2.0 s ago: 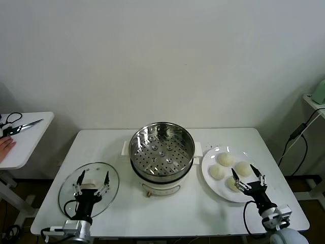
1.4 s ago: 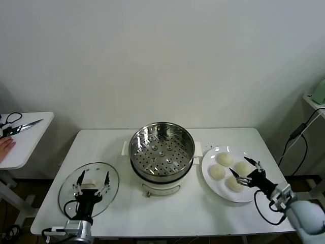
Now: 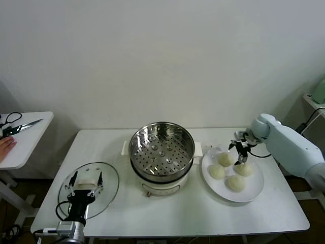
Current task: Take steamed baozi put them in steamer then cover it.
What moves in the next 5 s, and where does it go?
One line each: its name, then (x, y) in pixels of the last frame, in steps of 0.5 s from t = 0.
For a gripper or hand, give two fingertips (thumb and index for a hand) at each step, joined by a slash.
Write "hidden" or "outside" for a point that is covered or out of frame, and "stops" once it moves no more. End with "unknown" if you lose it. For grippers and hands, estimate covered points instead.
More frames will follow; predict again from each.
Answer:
white steamed baozi: (225, 159) (225, 159) (224, 158) (216, 146) (198, 122) (175, 121) (164, 135) (162, 142) stops
robot's left gripper: (77, 171)/(101, 171) (76, 171)/(100, 172) (77, 172)/(101, 173) (76, 173)/(100, 174) (78, 175)/(101, 176) (79, 176)/(102, 177) (80, 176)/(103, 177) (80, 178)/(103, 179) (80, 180)/(103, 180) (79, 179)/(102, 180) (78, 180)/(101, 181)
robot's right gripper: (228, 152)/(234, 167) (224, 153)/(230, 168) (224, 153)/(229, 165) (216, 130)/(224, 142) (184, 110)/(198, 118) (158, 126)/(174, 127) (156, 140)/(171, 139) (154, 142)/(172, 140) (164, 127)/(183, 131) (207, 130)/(219, 146) (222, 154)/(228, 171)

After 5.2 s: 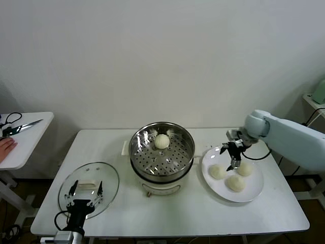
white steamed baozi: (217, 172) (217, 172) (217, 171) (220, 156) (203, 126) (169, 127) (154, 141) (145, 155) stops
human hand: (1, 139)/(12, 138) (1, 139)/(12, 138) (1, 139)/(12, 138) (1, 139)/(12, 138) (5, 136)/(15, 137) (8, 135)/(17, 137) (9, 134)/(17, 137) (9, 134)/(18, 137) (9, 134)/(18, 137) (6, 135)/(16, 137) (5, 136)/(14, 137)
robot's left gripper: (78, 180)/(101, 181) (77, 181)/(101, 182) (78, 180)/(102, 180) (80, 181)/(103, 182) (84, 180)/(108, 182) (87, 182)/(110, 184) (85, 182)/(108, 184) (85, 182)/(108, 184) (85, 181)/(108, 184) (85, 181)/(108, 184) (83, 184)/(107, 186)
robot's right gripper: (220, 159)/(225, 176) (218, 165)/(222, 182) (217, 166)/(220, 180) (220, 143)/(223, 156) (194, 115)/(196, 129) (158, 127)/(161, 141) (145, 145)/(148, 160) (143, 147)/(148, 165) (167, 134)/(174, 151) (214, 147)/(221, 166) (236, 170)/(244, 188)

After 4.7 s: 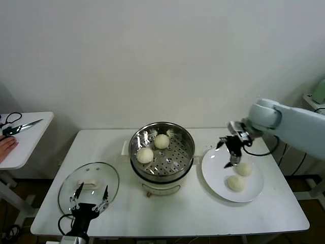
white steamed baozi: (236, 183) (236, 183) (236, 182) (236, 180) (229, 154) (205, 131) (175, 144) (166, 162) (164, 168) stops
robot's left gripper: (84, 182)/(107, 185) (83, 185)/(107, 188) (83, 187)/(106, 189) (83, 188)/(106, 190) (83, 189)/(106, 191) (84, 187)/(107, 190) (85, 188)/(108, 190) (85, 189)/(108, 191) (87, 189)/(109, 192) (88, 190)/(110, 193) (83, 184)/(106, 187)
robot's right gripper: (226, 158)/(233, 177) (238, 174)/(245, 192) (231, 176)/(239, 193) (233, 175)/(240, 188) (220, 145)/(231, 156) (190, 128)/(207, 133) (161, 153)/(177, 152) (157, 172)/(173, 170) (154, 170)/(174, 167) (161, 144)/(181, 147) (201, 129)/(213, 145)

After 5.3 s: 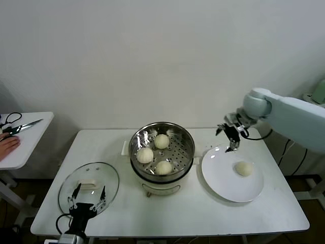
white steamed baozi: (244, 169) (244, 169) (244, 169) (242, 163) (238, 155) (207, 128) (183, 130) (177, 142) (180, 151) stops
human hand: (9, 133)/(17, 137) (6, 135)/(15, 137) (3, 137)/(13, 138) (1, 138)/(11, 138) (1, 139)/(11, 137) (3, 137)/(14, 137) (8, 135)/(17, 137) (10, 134)/(19, 137) (10, 135)/(20, 137) (9, 134)/(18, 137) outside
robot's left gripper: (81, 183)/(104, 185) (79, 185)/(103, 188) (80, 188)/(103, 191) (81, 189)/(104, 191) (84, 188)/(107, 191) (91, 185)/(114, 189) (92, 185)/(114, 190) (91, 184)/(114, 189) (92, 184)/(114, 188) (92, 184)/(114, 189) (89, 181)/(111, 185)
robot's right gripper: (223, 140)/(231, 157) (244, 157)/(249, 174) (244, 161)/(248, 178) (243, 163)/(247, 176) (235, 146)/(237, 159) (204, 116)/(205, 130) (178, 127)/(180, 141) (178, 143)/(181, 157) (180, 144)/(184, 160) (178, 138)/(181, 155) (174, 124)/(174, 142)

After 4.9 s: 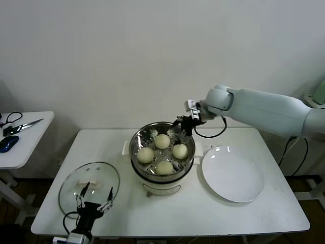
glass lid with white handle: (89, 191) (89, 191) (89, 191) (89, 191) (89, 191) (89, 191) (89, 191) (87, 189) (83, 185) (77, 174) (88, 159)
human hand: outside (0, 134)/(2, 130) (5, 138)/(16, 139) (1, 140)/(12, 139) (1, 140)/(11, 139) (1, 140)/(11, 139) (5, 136)/(14, 138) (7, 136)/(16, 138) outside outside outside
robot's left gripper: (90, 182)/(112, 187) (83, 177)/(106, 182) (75, 170)/(97, 178) (86, 168)/(95, 182) (88, 174)/(90, 188) (87, 170)/(89, 183) (87, 165)/(89, 178) (88, 168)/(89, 174) (86, 167)/(86, 168) (75, 154)/(75, 155) (83, 136)/(84, 137)
robot's right gripper: (173, 127)/(175, 145) (185, 112)/(178, 129) (210, 114)/(197, 127) (240, 132)/(223, 140) (248, 144)/(231, 150) (248, 147)/(231, 154) (248, 150)/(231, 157) (249, 152)/(232, 159) (252, 151)/(235, 159) (251, 151)/(235, 159) (246, 149)/(231, 157)

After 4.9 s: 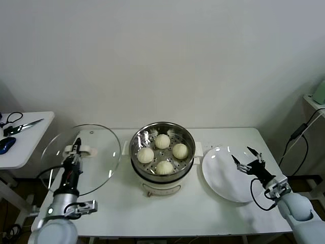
glass lid with white handle: (81, 160) (115, 154) (133, 151) (151, 148) (162, 147) stops
robot's left gripper: (78, 139)/(78, 140) (113, 132)/(113, 133) (143, 124)/(143, 125) (160, 122)/(160, 123) (162, 126)/(162, 128) (162, 128)/(162, 130) (162, 130)/(162, 131) (161, 128)/(161, 135) (155, 129)/(158, 144) (114, 129)/(127, 143) (77, 146)/(100, 153)
robot's right gripper: (248, 150)/(232, 158) (242, 147)/(226, 155) (244, 147)/(228, 155) (250, 149)/(234, 156) (251, 148)/(236, 156) (252, 147)/(236, 155) (252, 148)/(236, 155) (252, 147)/(236, 154) (252, 146)/(236, 154) (254, 146)/(237, 152) (252, 150)/(235, 156)

